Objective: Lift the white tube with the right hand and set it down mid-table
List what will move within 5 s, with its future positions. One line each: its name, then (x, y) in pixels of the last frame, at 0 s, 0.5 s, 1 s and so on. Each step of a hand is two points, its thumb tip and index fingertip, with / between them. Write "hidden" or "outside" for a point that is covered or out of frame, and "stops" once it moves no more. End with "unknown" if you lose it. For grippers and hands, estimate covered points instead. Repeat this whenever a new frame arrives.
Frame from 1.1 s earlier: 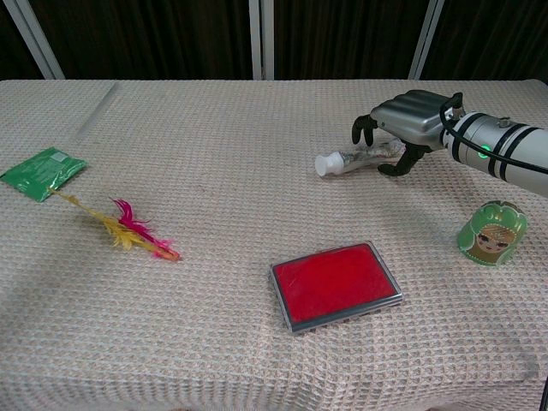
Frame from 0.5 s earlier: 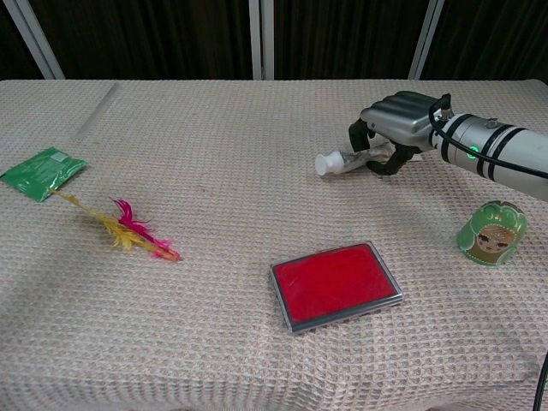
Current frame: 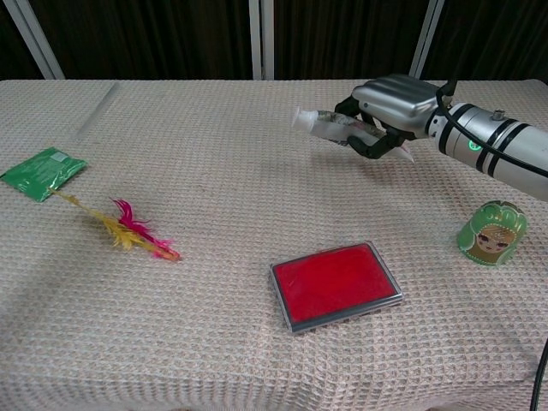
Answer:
white flip-cap tube: (351, 133) (293, 100) (250, 94) (239, 103) (238, 104) (238, 105) (236, 102) (239, 98) (246, 92) (255, 90) (283, 125)
left robot hand: outside (72, 118)/(108, 28) (153, 97)/(193, 25) (173, 82)/(208, 36) (176, 81)/(204, 43) (177, 80)/(194, 48) (178, 74)/(188, 43) (170, 71)/(178, 41) (161, 70)/(169, 42) (158, 72)/(169, 39) (131, 65)/(155, 9)
right robot hand: (348, 139)/(337, 115) (295, 110)/(285, 76) (253, 107)/(246, 66) (242, 115)/(233, 75) (240, 115)/(231, 74) (240, 116)/(232, 75) (239, 114)/(232, 73) (243, 109)/(236, 68) (249, 100)/(244, 58) (258, 95)/(254, 54) (288, 129)/(271, 99)

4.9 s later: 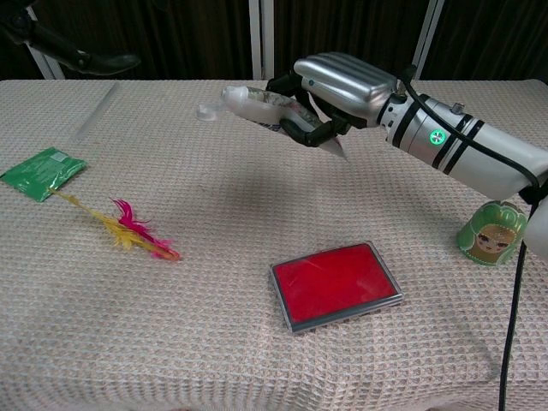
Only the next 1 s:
white flip-cap tube: (278, 116) (300, 162) (305, 166)
left robot hand: (140, 60)/(163, 9) (97, 86)/(125, 12) outside
right robot hand: (282, 121)/(267, 91) (315, 160)/(286, 134) (396, 123)/(363, 61)

